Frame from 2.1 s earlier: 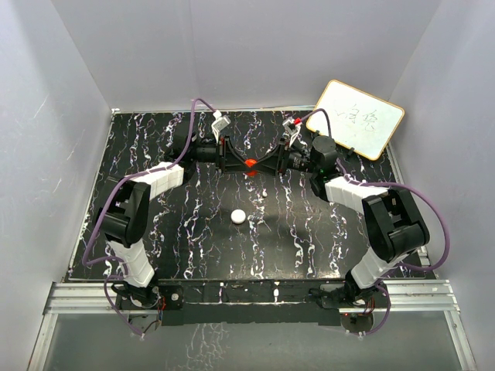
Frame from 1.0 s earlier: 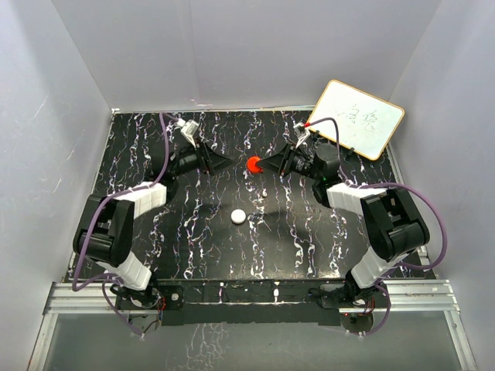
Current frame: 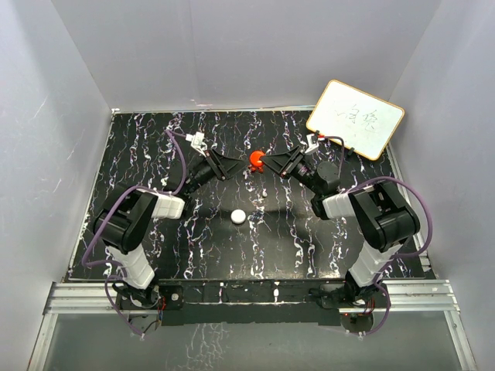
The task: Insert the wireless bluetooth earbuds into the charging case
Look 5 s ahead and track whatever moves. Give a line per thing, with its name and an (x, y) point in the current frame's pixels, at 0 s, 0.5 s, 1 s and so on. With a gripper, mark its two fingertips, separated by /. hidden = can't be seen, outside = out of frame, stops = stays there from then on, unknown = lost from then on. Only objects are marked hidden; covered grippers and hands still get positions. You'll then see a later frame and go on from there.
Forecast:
red charging case: (257, 158) (255, 160) (255, 160) (256, 162) (257, 164) (256, 163) (254, 162) (254, 161) (254, 159) (256, 152) (262, 150)
robot's left gripper: (246, 162)/(249, 162) (251, 161)/(253, 161) (253, 161)/(254, 161) (255, 163)/(256, 163) (254, 164)/(255, 164) (253, 162)/(254, 163) (252, 161)/(252, 161) (252, 161)/(252, 161) (253, 160)/(253, 159) (252, 151)/(252, 151) (260, 148)/(260, 149)

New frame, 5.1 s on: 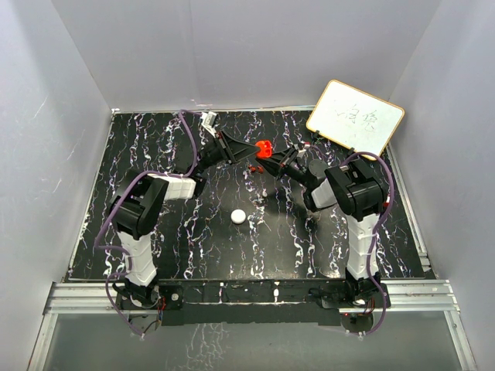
red charging case: (264, 149) (255, 151) (253, 154) (255, 156) (255, 157) (255, 157) (255, 158) (255, 155) (257, 153) (260, 159) (262, 166)
robot's left gripper: (260, 148)/(260, 149) (249, 149)/(249, 149) (249, 154)/(249, 154) (253, 156)/(253, 156) (253, 156)/(253, 156) (253, 156)/(253, 156) (249, 154)/(248, 154) (234, 155)/(237, 160) (231, 168)/(236, 176) (237, 171)/(242, 179) (244, 173)/(247, 180)
robot's right gripper: (257, 157)/(257, 157) (273, 149)/(272, 151) (270, 152)/(270, 152) (261, 153)/(261, 153) (259, 155)/(259, 155) (259, 155)/(259, 155) (259, 158)/(259, 158) (259, 150)/(260, 149) (260, 146)/(260, 145) (263, 153)/(264, 152) (263, 160)/(264, 158)

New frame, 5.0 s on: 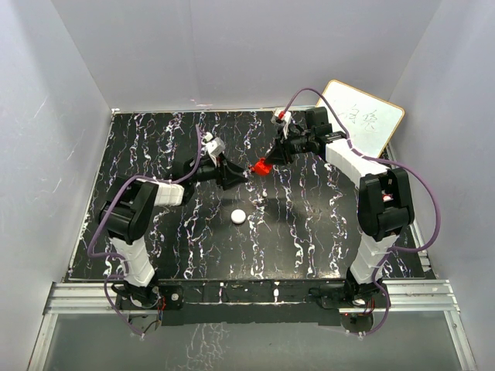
red charging case: (262, 167) (262, 170) (261, 172) (261, 173) (261, 173) (259, 174) (242, 169) (232, 170) (233, 160) (236, 146) (240, 150)
robot's left gripper: (245, 172)/(248, 179) (253, 175)/(253, 183) (260, 174)/(259, 181) (260, 178)/(260, 182) (260, 178)/(260, 181) (259, 179)/(259, 182) (243, 178)/(245, 181) (232, 176)/(235, 179) (228, 167)/(231, 170) (237, 150)/(239, 153) (241, 156)/(243, 160)
robot's right gripper: (263, 160)/(264, 159) (263, 164)/(263, 162) (262, 165)/(262, 163) (260, 166)/(260, 164) (260, 166)/(260, 165) (259, 164)/(262, 153) (262, 143)/(274, 131) (252, 157)/(272, 150) (259, 159)/(278, 156) (262, 165)/(280, 162) (267, 166)/(285, 162)

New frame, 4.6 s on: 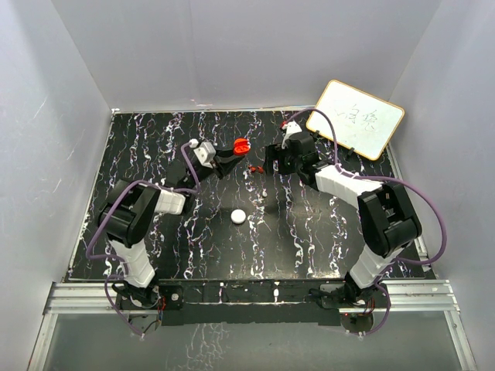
red charging case: (241, 146) (238, 152) (229, 159) (227, 160) stops
robot's left gripper: (241, 151)/(243, 154) (240, 158)/(241, 161) (229, 163)/(231, 167) stops
robot's right gripper: (264, 166)/(282, 163) (267, 166)/(285, 162) (260, 170)/(275, 166) (259, 171)/(272, 168) (259, 170)/(268, 168) (258, 168)/(266, 167) (258, 170)/(265, 168) (259, 170)/(263, 168) (259, 169)/(261, 168) (254, 167)/(262, 165) (249, 164)/(256, 161)

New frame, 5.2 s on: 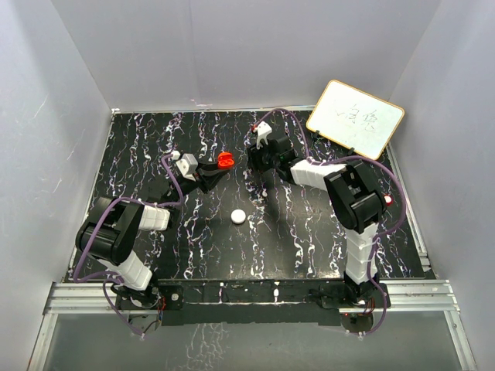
robot's right gripper: (248, 163)/(255, 159) (247, 166)/(254, 162) (245, 167)/(252, 163) (241, 167)/(247, 163) (241, 170)/(247, 166) (245, 178)/(251, 174) (250, 176)/(257, 171) (252, 171)/(259, 167) (254, 174)/(263, 171) (250, 173)/(262, 167) (251, 181)/(264, 174)

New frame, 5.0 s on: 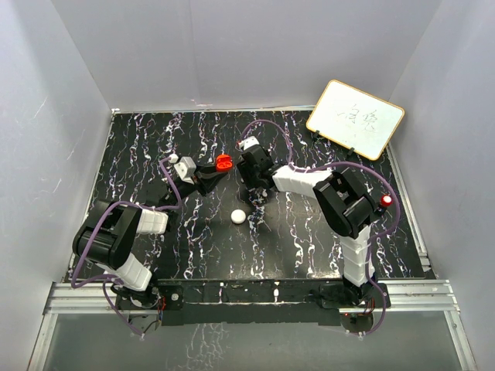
robot's right gripper: (251, 180)/(264, 173) (252, 178)/(266, 172) (254, 178)/(268, 173) (262, 180)/(277, 176) (269, 180)/(283, 176) (249, 178)/(261, 177) (249, 182)/(259, 182) (251, 185)/(260, 184) (255, 184)/(262, 183) stops

